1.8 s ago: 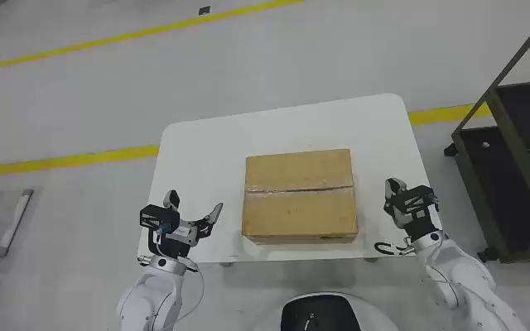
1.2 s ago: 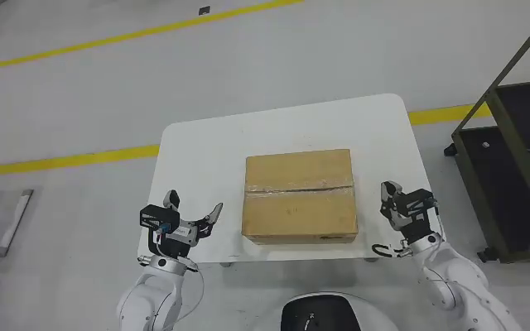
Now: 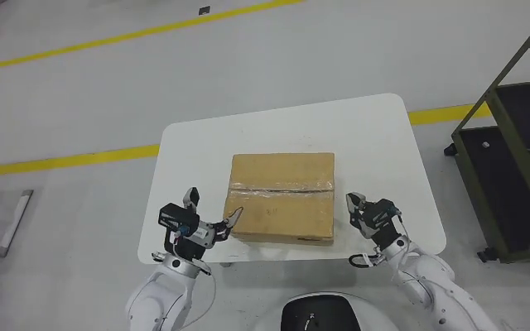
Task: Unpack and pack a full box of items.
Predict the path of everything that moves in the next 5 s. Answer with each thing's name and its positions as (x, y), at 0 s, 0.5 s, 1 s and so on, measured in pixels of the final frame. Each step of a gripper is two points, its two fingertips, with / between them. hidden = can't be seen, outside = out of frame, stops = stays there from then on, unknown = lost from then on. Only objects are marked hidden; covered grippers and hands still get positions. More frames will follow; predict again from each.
clear packing tape strip: (282, 190) (282, 190) (277, 190) (277, 190) (277, 190) (277, 190) (277, 190) (277, 190) (277, 190) (277, 190) (269, 185)
robot's left gripper: (191, 188)/(245, 210) (248, 186)/(297, 225) (248, 186)/(297, 225) (298, 179)/(341, 225) (307, 172)/(347, 218) (303, 168)/(338, 212) (291, 172)/(318, 204) (294, 173)/(319, 213) (296, 165)/(321, 203) (312, 180)/(313, 182) (311, 169)/(311, 169)
robot's right gripper: (346, 194)/(347, 194) (367, 196)/(367, 195) (330, 186)/(331, 186) (370, 189)/(370, 189) (387, 196)/(387, 196) (385, 196)/(385, 196) (384, 197)/(384, 197) (383, 198)/(383, 197) (383, 197)/(384, 197) (382, 197)/(382, 197) (382, 184)/(383, 183)

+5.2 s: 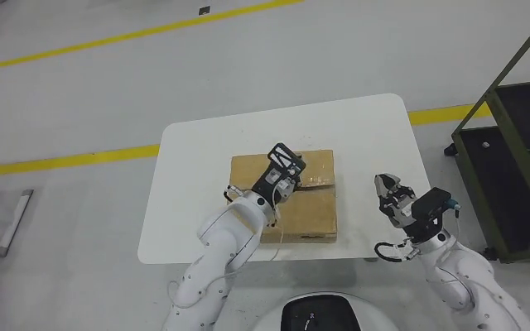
clear packing tape strip: (263, 181) (233, 173) (203, 164) (195, 171) (214, 171) (219, 176) stops
robot's left gripper: (301, 157)/(301, 157) (248, 130)/(248, 131) (168, 129)/(168, 129) (128, 137)/(155, 142) (79, 155)/(144, 157) (195, 153)/(244, 176) (269, 166)/(304, 204) (260, 155)/(287, 195) (262, 153)/(285, 192) (266, 160)/(284, 194) (267, 153)/(285, 185)
robot's right gripper: (375, 175)/(376, 175) (332, 170)/(332, 170) (320, 171)/(320, 171) (319, 174)/(319, 173) (321, 173)/(321, 173) (341, 174)/(341, 173) (380, 183)/(381, 183) stops

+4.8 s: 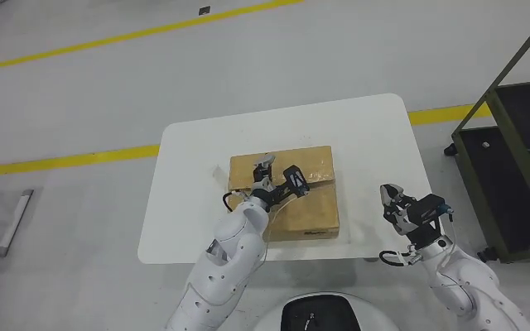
brown cardboard box: (283, 195) (283, 195) (285, 204) (286, 206) (286, 197) stops
clear packing tape strip: (220, 176) (220, 176) (219, 183) (219, 188) (219, 188) (219, 188) (219, 188) (219, 188) (219, 188) hidden hidden
robot's left gripper: (265, 152)/(286, 190) (277, 164)/(280, 170) (281, 181)/(282, 183) (274, 119)/(299, 159) (285, 110)/(303, 152) (283, 116)/(301, 156) (272, 121)/(301, 162) (260, 152)/(299, 193) (256, 154)/(298, 192) (207, 158)/(255, 186) (207, 160)/(255, 188)
robot's right gripper: (381, 185)/(381, 185) (381, 185)/(382, 185) (383, 184)/(384, 184) (387, 185)/(387, 185) (389, 189)/(389, 189) (387, 190)/(387, 190) (390, 190)/(391, 190) (364, 213)/(367, 207) (362, 233)/(380, 191) (346, 222)/(353, 190) (334, 217)/(344, 194)

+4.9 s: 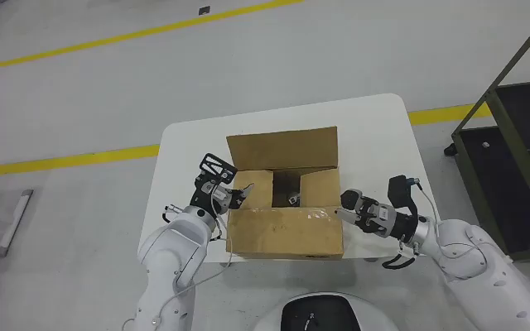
brown cardboard box: (286, 197) (286, 197) (285, 198) (285, 201) (284, 204) (285, 205) (285, 201) (280, 184) (278, 184) (280, 184) (283, 185)
long metal part: (298, 215) (298, 215) (297, 216) (296, 219) (294, 221) (293, 223) (295, 219) (298, 198) stops
robot's left gripper: (207, 160)/(255, 188) (207, 160)/(255, 188) (207, 160)/(255, 188) (207, 160)/(255, 188) (207, 160)/(255, 188) (207, 160)/(255, 188) (207, 160)/(255, 188) (207, 159)/(255, 186) (230, 164)/(269, 204) (242, 173)/(278, 217) (249, 182)/(283, 229)
robot's right gripper: (335, 215)/(343, 195) (331, 227)/(346, 194) (329, 229)/(342, 194) (324, 228)/(330, 207) (322, 244)/(324, 224) (322, 247)/(322, 239) (324, 230)/(324, 230) (334, 194)/(334, 193) (335, 199)/(335, 198) (342, 213)/(353, 176) (343, 203)/(356, 166)

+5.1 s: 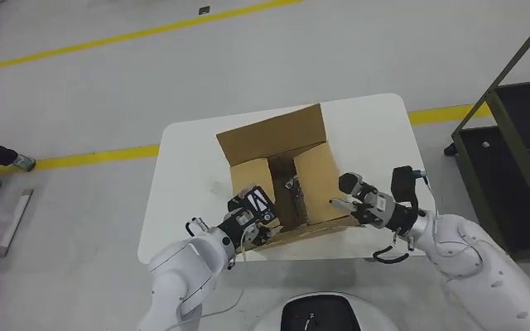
brown cardboard box: (283, 185) (287, 197) (287, 197) (287, 197) (281, 200) (278, 203) (278, 203) (276, 203) stops
long metal part: (299, 198) (299, 198) (299, 198) (299, 198) (293, 203) stops
robot's left gripper: (248, 183)/(282, 230) (230, 176)/(269, 216) (225, 173)/(267, 211) (225, 173)/(267, 211) (225, 173)/(267, 211) (239, 176)/(270, 215) (232, 175)/(261, 211) (220, 166)/(250, 202) (178, 151)/(218, 186) (153, 162)/(196, 191) (161, 173)/(200, 202)
robot's right gripper: (331, 205)/(342, 176) (322, 223)/(322, 222) (319, 224)/(319, 224) (363, 186)/(363, 185) (332, 210)/(332, 210) (344, 204)/(344, 203) (330, 192)/(331, 192) (308, 202)/(308, 202) (309, 203)/(309, 203) (312, 197)/(312, 197) (313, 195)/(313, 195)

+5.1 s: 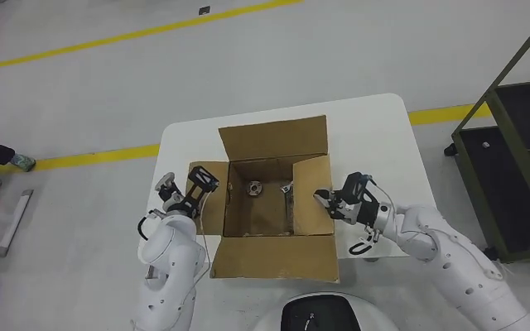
brown cardboard box: (273, 199) (273, 199) (273, 199) (273, 199) (273, 199) (273, 199) (273, 199) (278, 201) (283, 202) stops
robot's left gripper: (162, 174)/(200, 203) (151, 160)/(200, 187) (219, 160)/(267, 199) (275, 173)/(313, 223) (280, 179)/(321, 219) (282, 194)/(312, 202) (279, 199)/(309, 206) (289, 204)/(319, 207) (304, 201)/(327, 203) (347, 201)/(373, 219) (354, 203)/(387, 229)
robot's right gripper: (313, 195)/(314, 194) (331, 176)/(331, 176) (381, 177)/(381, 177) (375, 193)/(375, 193) (357, 201)/(357, 200) (350, 203)/(350, 203) (345, 205)/(345, 205) (338, 209)/(338, 209) (350, 198)/(351, 198) (405, 185)/(428, 171) (433, 179)/(447, 168)

